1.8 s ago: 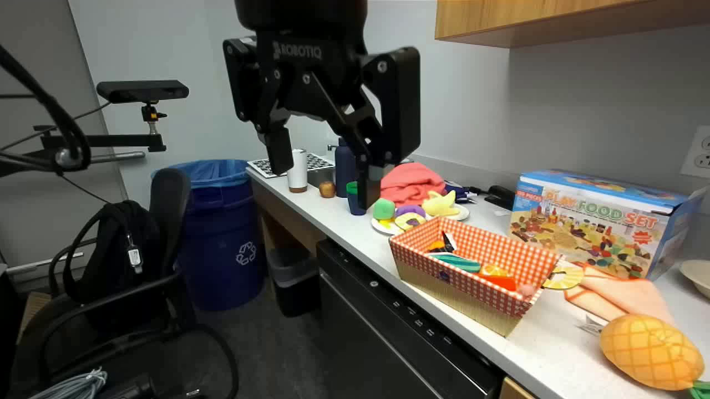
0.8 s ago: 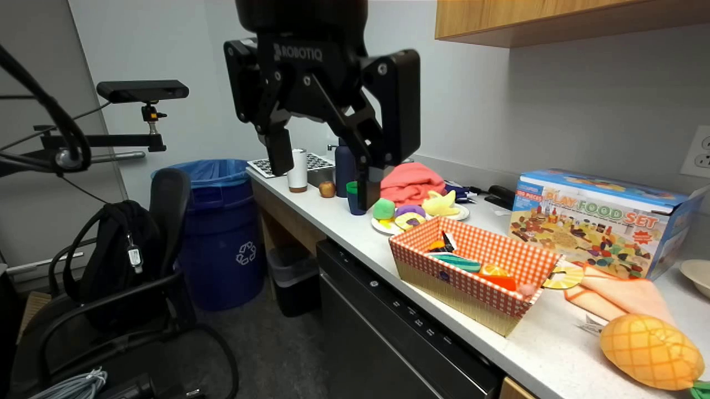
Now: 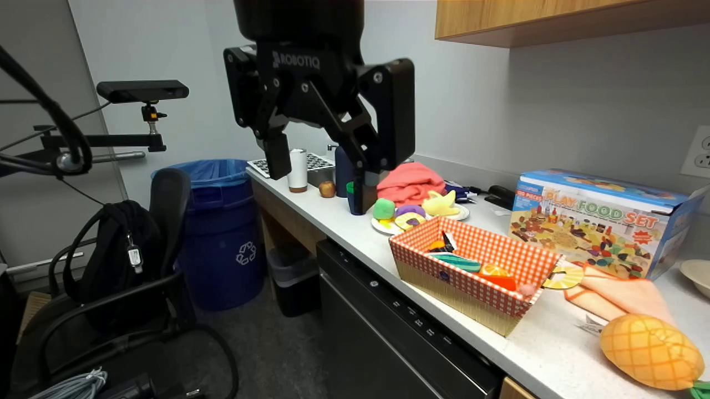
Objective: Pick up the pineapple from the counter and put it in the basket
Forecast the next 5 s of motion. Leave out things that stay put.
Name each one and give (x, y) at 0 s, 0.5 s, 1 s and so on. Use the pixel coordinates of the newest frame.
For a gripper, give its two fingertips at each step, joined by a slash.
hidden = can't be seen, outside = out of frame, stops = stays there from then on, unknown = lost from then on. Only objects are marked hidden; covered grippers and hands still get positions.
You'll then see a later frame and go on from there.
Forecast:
gripper: (365, 207)/(286, 178) (365, 207)/(286, 178) (365, 208)/(286, 178) (365, 208)/(286, 179) (369, 169)/(292, 148) (403, 130)/(334, 114) (455, 145)/(391, 127) (502, 179)/(438, 159) (626, 197)/(534, 169) (700, 219)/(587, 180) outside/(637, 156)

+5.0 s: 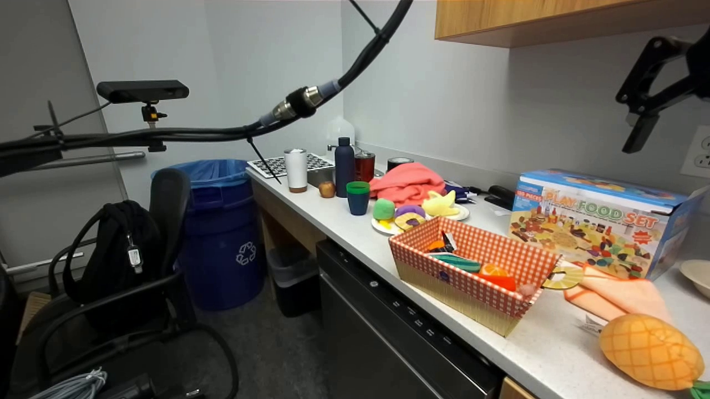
gripper: outside/(637, 156) outside/(668, 184) outside/(626, 236) (682, 352)/(608, 296) outside/(637, 271) outside/(643, 288) outside/(640, 338) (703, 386)/(652, 347) (687, 371)/(632, 330) (693, 367)/(615, 312) (673, 363)/(629, 332)

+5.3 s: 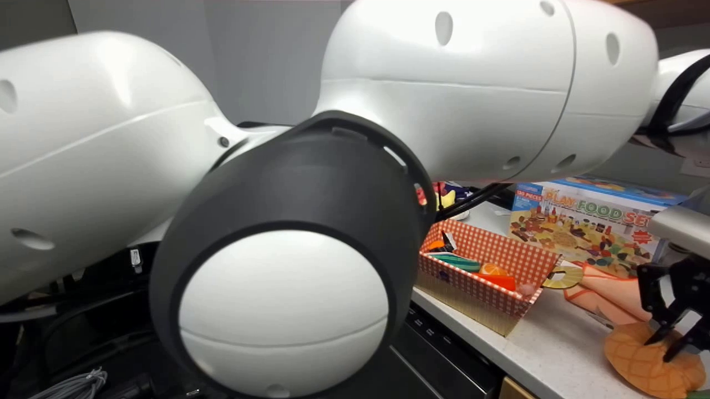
plush pineapple toy: (659, 361) (658, 357) (674, 300) (681, 223) (643, 182) (552, 123) (555, 150) (559, 177) (547, 196) (526, 207) (521, 211)
gripper: (667, 361)/(651, 350) (657, 354)/(650, 349) (682, 294)/(674, 290) outside/(701, 213) (651, 160)/(644, 159) (530, 101)/(525, 100) (525, 133)/(520, 132) (555, 165)/(550, 164) (543, 182)/(538, 180) (518, 188)/(513, 187) (515, 201)/(510, 200)

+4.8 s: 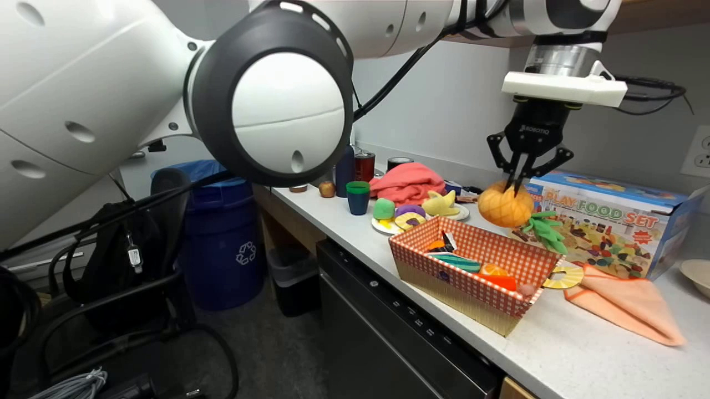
plush pineapple toy: (517, 212) (526, 209) (536, 206) (554, 188) (571, 162) (573, 138) (616, 64) (635, 61) (627, 92) (595, 139) (562, 185)
gripper: (513, 197)/(508, 196) (520, 202)/(515, 200) (531, 190)/(526, 189) (546, 175)/(541, 174) (574, 142)/(568, 141) (570, 121)/(564, 121) (607, 46)/(599, 46) (631, 36)/(622, 36) (619, 70)/(611, 69) (594, 115)/(587, 114) (546, 169)/(540, 167)

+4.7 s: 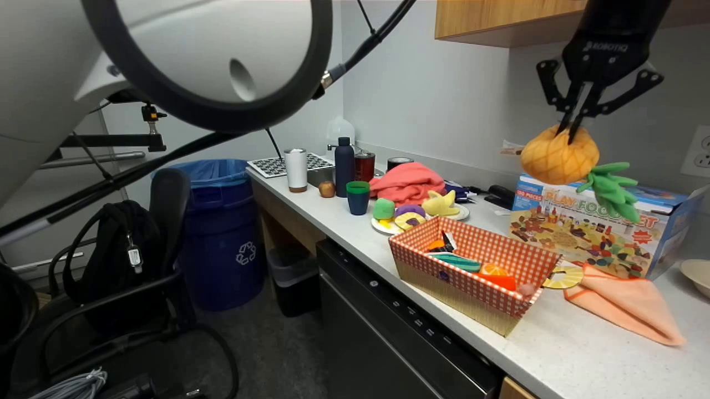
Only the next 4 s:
plush pineapple toy: (574, 165) (552, 203) (531, 241) (525, 257) (525, 257) stops
gripper: (569, 144)/(563, 142) (532, 187)/(527, 186) (518, 221)/(513, 220) (521, 248)/(505, 241) (538, 254)/(490, 235) (558, 255)/(500, 233) (618, 244)/(545, 222) (679, 228)/(587, 205) (681, 227)/(588, 204)

